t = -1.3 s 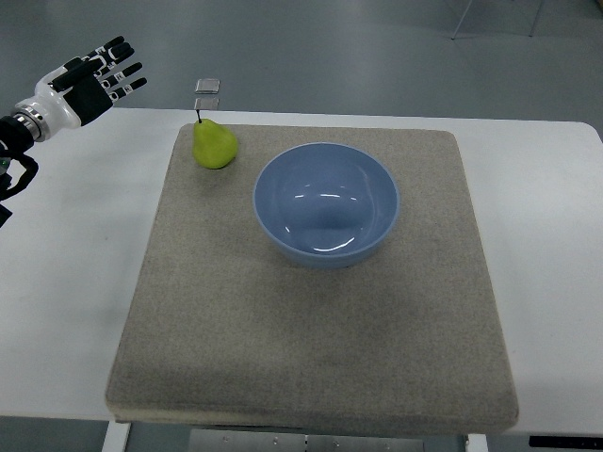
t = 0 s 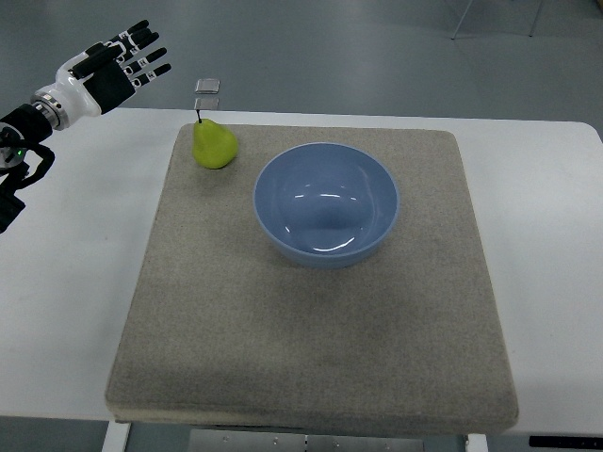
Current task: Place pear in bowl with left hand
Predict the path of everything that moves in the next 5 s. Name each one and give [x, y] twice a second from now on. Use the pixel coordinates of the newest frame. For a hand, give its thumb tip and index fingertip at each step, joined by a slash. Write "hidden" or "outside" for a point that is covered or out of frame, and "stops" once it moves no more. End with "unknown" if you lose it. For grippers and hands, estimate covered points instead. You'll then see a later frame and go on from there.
green pear: [215, 145] [215, 145] [215, 145] [215, 145] [215, 145] [218, 143] [220, 133] [245, 117] [279, 131] [299, 183] [315, 197]
black and white robot hand: [120, 51]/[145, 24] [162, 63]/[159, 39] [194, 93]/[197, 41] [198, 141]/[218, 81] [208, 170]/[233, 114] [216, 170]/[239, 126] [220, 159]/[237, 122] [241, 148]/[269, 106] [269, 165]/[309, 123] [284, 214]/[330, 180] [300, 227]/[345, 193]

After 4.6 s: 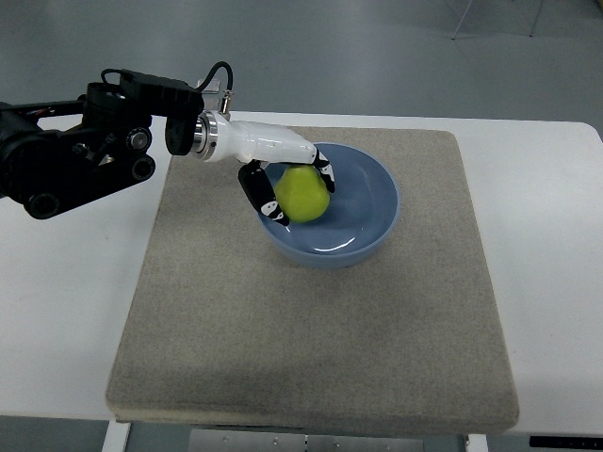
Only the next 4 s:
green pear: [301, 192] [318, 198] [330, 219] [335, 225] stops
black and white robot hand: [286, 222]/[333, 189] [303, 227]/[348, 193] [311, 197]/[370, 137] [276, 116]/[310, 70] [212, 4]/[197, 0] [186, 27]/[172, 20] [173, 53]/[164, 40] [121, 60]/[154, 31] [120, 68]/[154, 39]

